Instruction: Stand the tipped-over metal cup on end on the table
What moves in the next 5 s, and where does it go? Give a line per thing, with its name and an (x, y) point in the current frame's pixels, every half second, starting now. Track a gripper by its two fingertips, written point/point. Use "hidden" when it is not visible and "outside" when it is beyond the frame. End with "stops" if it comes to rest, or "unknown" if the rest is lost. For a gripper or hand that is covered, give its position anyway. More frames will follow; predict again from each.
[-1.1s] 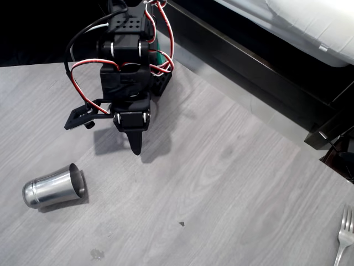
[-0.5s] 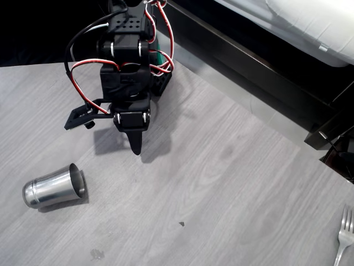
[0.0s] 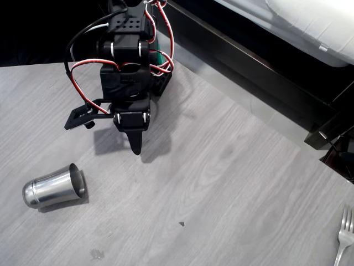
metal cup: (54, 187) (54, 187) (54, 187) (54, 187) (54, 187) (54, 187) (54, 187) (54, 187) (43, 191) (56, 206) (90, 226)
gripper: (137, 155)/(137, 155) (137, 155)/(137, 155) (137, 155)/(137, 155) (67, 174)/(67, 175) (38, 171)/(35, 189) (35, 166)/(34, 195) (37, 178)/(36, 207) (45, 184)/(44, 211) (41, 191)/(40, 210) (24, 223)/(37, 238) (71, 250)/(99, 255)

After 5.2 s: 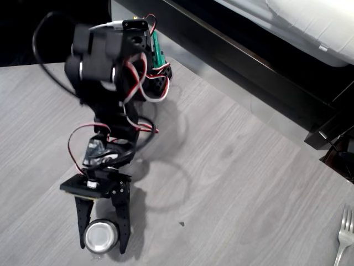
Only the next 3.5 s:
metal cup: (103, 234) (109, 239) (112, 241) stops
gripper: (87, 252)/(110, 256) (90, 253)/(115, 257) (65, 244)/(110, 249) (101, 198)/(100, 201) (137, 176)/(137, 176) (139, 166)/(139, 166) (138, 155)/(138, 155) (138, 155)/(138, 155)

